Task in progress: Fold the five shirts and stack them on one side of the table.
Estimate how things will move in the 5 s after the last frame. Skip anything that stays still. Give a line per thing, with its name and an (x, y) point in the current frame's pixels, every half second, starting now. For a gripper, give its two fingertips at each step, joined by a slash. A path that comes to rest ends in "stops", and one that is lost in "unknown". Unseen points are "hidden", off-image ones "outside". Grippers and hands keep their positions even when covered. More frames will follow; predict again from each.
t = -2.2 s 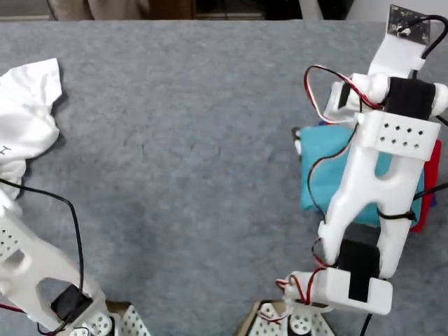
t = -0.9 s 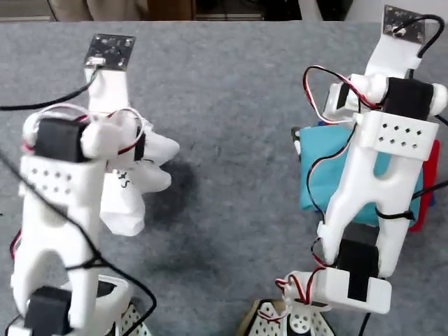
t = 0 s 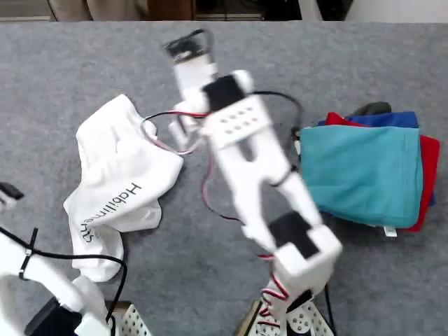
white printed T-shirt: (117, 186) (117, 186) (133, 181) (149, 177) (164, 173) (173, 175) (182, 178) (183, 178) (183, 178) (180, 175) (176, 169)
left gripper: (25, 197)/(2, 206) (27, 223)/(2, 231) (41, 213)/(14, 219) (55, 203)/(27, 208) (81, 188)/(52, 192) (150, 157)/(122, 165) (186, 152)/(161, 157) (212, 146)/(187, 149) (239, 146)/(216, 147) (231, 137)/(215, 138) (200, 121)/(192, 121)
right gripper: (195, 132)/(211, 125) (138, 152)/(158, 139) (167, 145)/(182, 135) (196, 138)/(207, 132) (219, 135)/(226, 132) (224, 147)/(231, 144) (249, 154)/(259, 151) (294, 130)/(312, 130) (350, 112)/(370, 116) (368, 111)/(388, 116) (368, 111)/(388, 116)

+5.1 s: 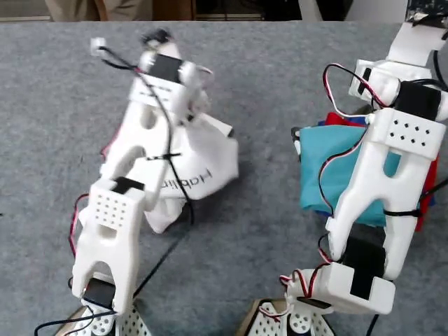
white printed T-shirt: (175, 168) (104, 164) (71, 162) (96, 168) (114, 177) stops
left gripper: (194, 118)/(188, 118) (81, 99)/(76, 102) (43, 92)/(37, 95) (109, 116)/(102, 118) (146, 147)/(127, 149) (152, 154)/(118, 158) (157, 155)/(126, 159) (163, 155)/(135, 161) (149, 165)/(132, 168) (137, 170)/(125, 171) (137, 169)/(124, 171)
right gripper: (368, 111)/(388, 116) (255, 114)/(298, 114) (189, 118)/(236, 111) (223, 118)/(251, 110) (259, 117)/(277, 115) (242, 123)/(259, 120) stops

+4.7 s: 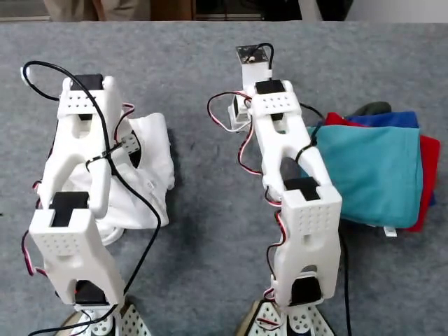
white printed T-shirt: (115, 178) (115, 178) (115, 178) (114, 178) (112, 174) (109, 171) (80, 161) (60, 165) (58, 182) (55, 199) (65, 199)
left gripper: (137, 169)/(123, 170) (137, 169)/(124, 171) (139, 175)/(120, 181) (130, 178)/(120, 181) (122, 161)/(116, 162) (121, 128)/(114, 130) (54, 104)/(47, 107) outside outside outside outside
right gripper: (240, 123)/(257, 121) (240, 123)/(257, 121) (240, 123)/(257, 121) (240, 123)/(257, 121) (240, 123)/(257, 121) (240, 123)/(257, 121) (239, 124)/(256, 122) (210, 133)/(224, 129) (162, 147)/(170, 142) (115, 162)/(117, 155) (123, 154)/(125, 147)

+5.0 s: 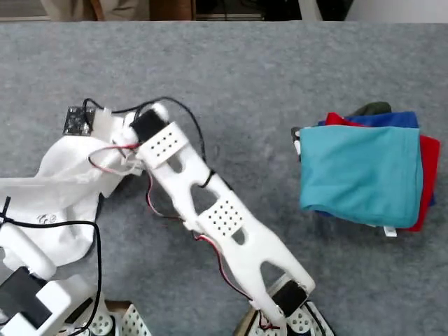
white printed T-shirt: (63, 199) (87, 196) (127, 206) (121, 201) (124, 190) (124, 186) stops
left gripper: outside (6, 178)/(1, 183) (28, 184)/(24, 189) (35, 173)/(31, 179) (37, 161)/(33, 167) (34, 157)/(30, 163) stops
right gripper: (122, 155)/(123, 148) (143, 137)/(145, 129) (203, 191)/(204, 182) (163, 161)/(165, 154) (160, 118)/(164, 111) (166, 119)/(169, 106) (170, 134)/(170, 118) (167, 141)/(165, 125) (169, 138)/(167, 122) (173, 131)/(179, 119) (177, 121)/(192, 116)

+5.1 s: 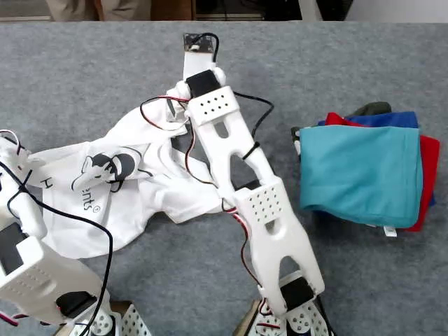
right gripper: (178, 119)/(196, 116) (174, 124)/(192, 122) (171, 129)/(189, 128) (167, 134)/(185, 133) (165, 137)/(183, 136) (165, 137)/(182, 137) (168, 132)/(186, 132) (173, 127)/(191, 128) (174, 128)/(192, 129) (170, 137)/(187, 137) (165, 132)/(182, 132)

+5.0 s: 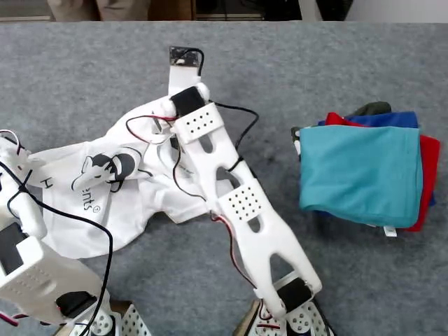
white printed T-shirt: (124, 186) (124, 186) (124, 186) (125, 186) (126, 186) (126, 186) (126, 185) (125, 157) (135, 132) (178, 182) (146, 175)
right gripper: (165, 132)/(182, 132) (160, 131)/(176, 130) (166, 137)/(178, 136) (170, 139)/(180, 139) (175, 140)/(182, 140) (178, 139)/(185, 138) (180, 133)/(187, 133) (199, 81)/(210, 79) (249, 30)/(271, 29) (337, 77)/(374, 81) (267, 26)/(293, 24)

